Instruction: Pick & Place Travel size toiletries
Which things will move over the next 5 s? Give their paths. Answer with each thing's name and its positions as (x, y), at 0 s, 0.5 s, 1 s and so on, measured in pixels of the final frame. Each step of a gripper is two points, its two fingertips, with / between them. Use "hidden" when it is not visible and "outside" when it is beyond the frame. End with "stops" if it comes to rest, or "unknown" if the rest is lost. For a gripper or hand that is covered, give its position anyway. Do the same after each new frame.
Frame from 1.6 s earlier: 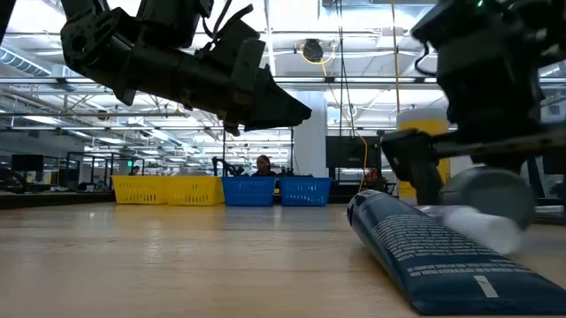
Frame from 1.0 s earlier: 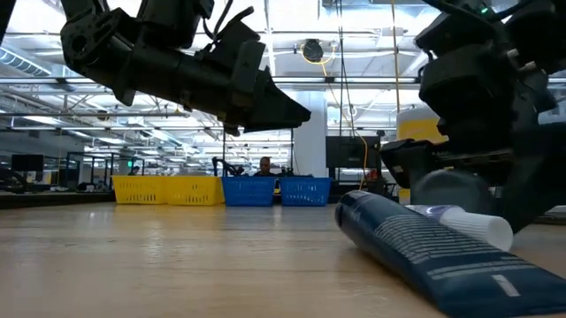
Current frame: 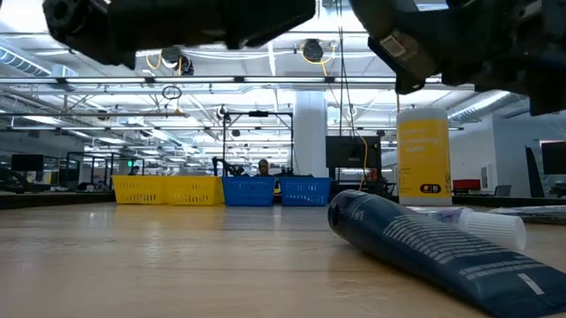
gray toiletry tube: (384, 21) (381, 20) (378, 19) (381, 32) (440, 193) (446, 193) (448, 193) (448, 193) (429, 184) (342, 145) (294, 150)
robot's left gripper: (316, 8)/(315, 0) outside (377, 6)/outside (375, 9)/outside (328, 65)/(336, 68) (351, 79)/(354, 71) (414, 154)/(425, 145) (426, 204)/(448, 204) (431, 213)/(443, 212) (323, 135)/(341, 142) (259, 150)/(277, 160)
robot's right gripper: (391, 27)/(369, 44) (386, 19)/(365, 37) (386, 21)/(365, 39) (385, 67)/(361, 83) (391, 120)/(369, 132) (404, 138)/(379, 150) (434, 117)/(419, 126) (439, 113)/(424, 124) (439, 116)/(424, 127) stops

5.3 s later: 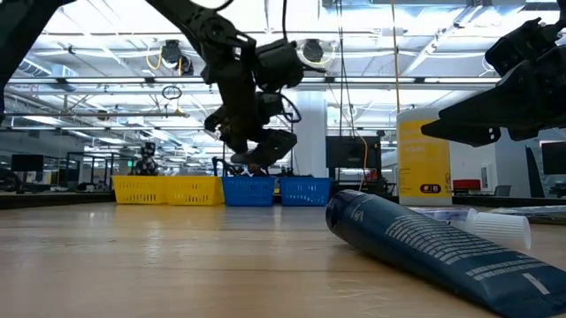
gray toiletry tube: (264, 153) (255, 167) (253, 172) hidden hidden hidden hidden hidden hidden hidden hidden
white toothpaste tube: (447, 227) (447, 227) (447, 227) (447, 227) (447, 227) (447, 227) (447, 227) (447, 227) (447, 227) (447, 227) (427, 224)
robot's left gripper: (251, 160)/(266, 166) (249, 172)/(265, 173) (247, 176)/(265, 178) (246, 160)/(267, 163) (293, 112)/(311, 111) (330, 145)/(345, 141) (328, 155)/(344, 150) (329, 156)/(342, 152) (321, 175)/(333, 170) (308, 203)/(319, 198) (299, 209)/(307, 205)
robot's right gripper: (440, 120)/(425, 130) (440, 120)/(425, 130) (440, 121)/(425, 131) (441, 122)/(426, 132) (443, 132)/(428, 141) (479, 133)/(439, 142) (509, 125)/(453, 144) outside/(495, 157) (448, 136)/(385, 169) (384, 123)/(373, 140) (378, 201)/(383, 203)

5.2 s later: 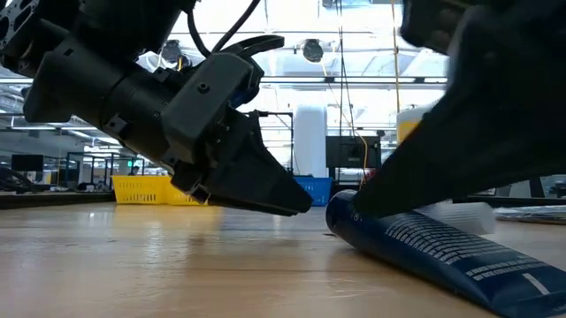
dark blue toiletry tube: (441, 251) hidden hidden hidden hidden (341, 12) (352, 5) (350, 10) (346, 28) (343, 46) (304, 69)
white toothpaste tube: (414, 222) (402, 224) (390, 226) (380, 227) stops
robot's left gripper: (301, 207)/(309, 203) (275, 164)/(282, 159) (251, 183)/(256, 182) (252, 69)/(251, 67) (334, 40)/(338, 33) (332, 61)/(335, 54) (328, 36)/(337, 24) (353, 29)/(359, 18) (357, 16)/(359, 12) (359, 30)/(359, 30) (317, 102)/(317, 102)
robot's right gripper: (364, 210)/(372, 209) (365, 240)/(366, 224) (356, 229)/(354, 218) outside outside/(341, 9) outside outside outside outside outside outside

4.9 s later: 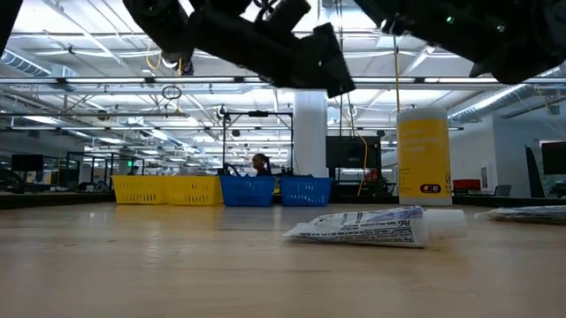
dark blue toiletry tube: (334, 60) (180, 105) (157, 148) (147, 165) hidden hidden hidden hidden hidden hidden hidden
yellow basket: (141, 190) (141, 190) (141, 190) (139, 190) (139, 190) (149, 190) (149, 190) (149, 190) (151, 190) (155, 190) (157, 190)
yellow basket: (194, 191) (194, 191) (194, 191) (194, 191) (194, 191) (208, 191) stops
blue basket: (248, 191) (248, 191) (248, 191) (248, 191) (248, 191) (264, 191) stops
blue basket: (305, 192) (305, 192) (305, 192) (305, 192) (305, 192) (319, 192) stops
robot's left gripper: (337, 85)/(337, 85) (178, 124)/(178, 124) (152, 162)/(152, 162) (138, 186)/(140, 187) (146, 180)/(156, 181) (183, 166)/(190, 167) (134, 140)/(137, 142) (121, 160)/(121, 161) (132, 180)/(133, 181) (143, 170)/(143, 170) (180, 152)/(181, 152)
robot's right gripper: outside outside outside outside outside outside (344, 80)/(355, 81) (349, 126)/(357, 126) (346, 123)/(352, 124) (349, 130)/(355, 132) (350, 165)/(352, 165)

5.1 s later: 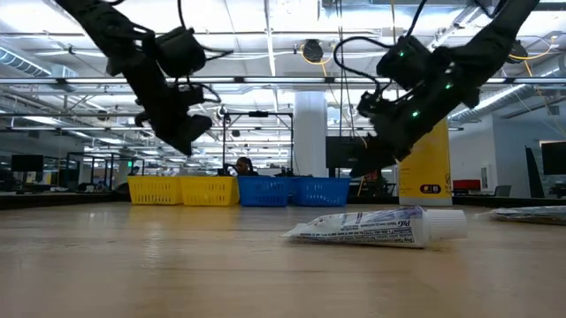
white toothpaste tube: (380, 227) (380, 227) (380, 227) (380, 231) (380, 232) (390, 227) (402, 218) (390, 217) (318, 168) (267, 46) (282, 61)
robot's left gripper: (192, 155)/(193, 155) (239, 119)/(239, 118) (240, 114)/(240, 114) (239, 117)/(239, 116) (238, 121)/(238, 121) (238, 120)/(238, 120) (237, 123)/(237, 123) (236, 125)/(236, 124) (247, 89)/(247, 87) (255, 48)/(253, 22) (245, 88)/(254, 64)
robot's right gripper: (352, 166)/(354, 166) (401, 141)/(400, 142) (449, 176)/(406, 182) (436, 224)/(386, 220) (362, 165)/(345, 172) (384, 217)/(368, 200) (386, 176)/(387, 175) (413, 236)/(417, 224) (320, 170)/(322, 170) (274, 47)/(280, 48) (282, 63)/(288, 60)

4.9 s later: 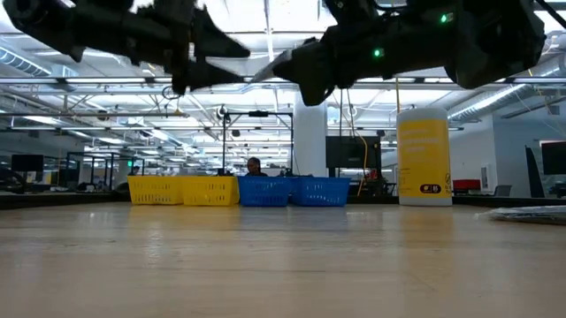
white toothpaste tube: (283, 64) (279, 51) (276, 43) (257, 57) (222, 104) (213, 154) (218, 171) (220, 170) hidden hidden hidden
robot's left gripper: (243, 75)/(252, 52) (265, 66)/(257, 30) (262, 48)/(259, 37) (254, 33)/(254, 30) (211, 95)/(211, 95) (213, 155)/(213, 156) (220, 172)/(224, 172) (219, 164)/(225, 166) (201, 160)/(202, 161) (266, 156)/(267, 156) (275, 121)/(274, 120)
robot's right gripper: (283, 71)/(288, 68) (279, 56)/(284, 53) (279, 57)/(284, 54) (293, 85)/(306, 74) (335, 149)/(346, 138) (327, 153)/(336, 145) (328, 153)/(336, 145) (328, 154)/(336, 145) (328, 155)/(337, 147) (385, 98)/(378, 106) outside/(562, 183)

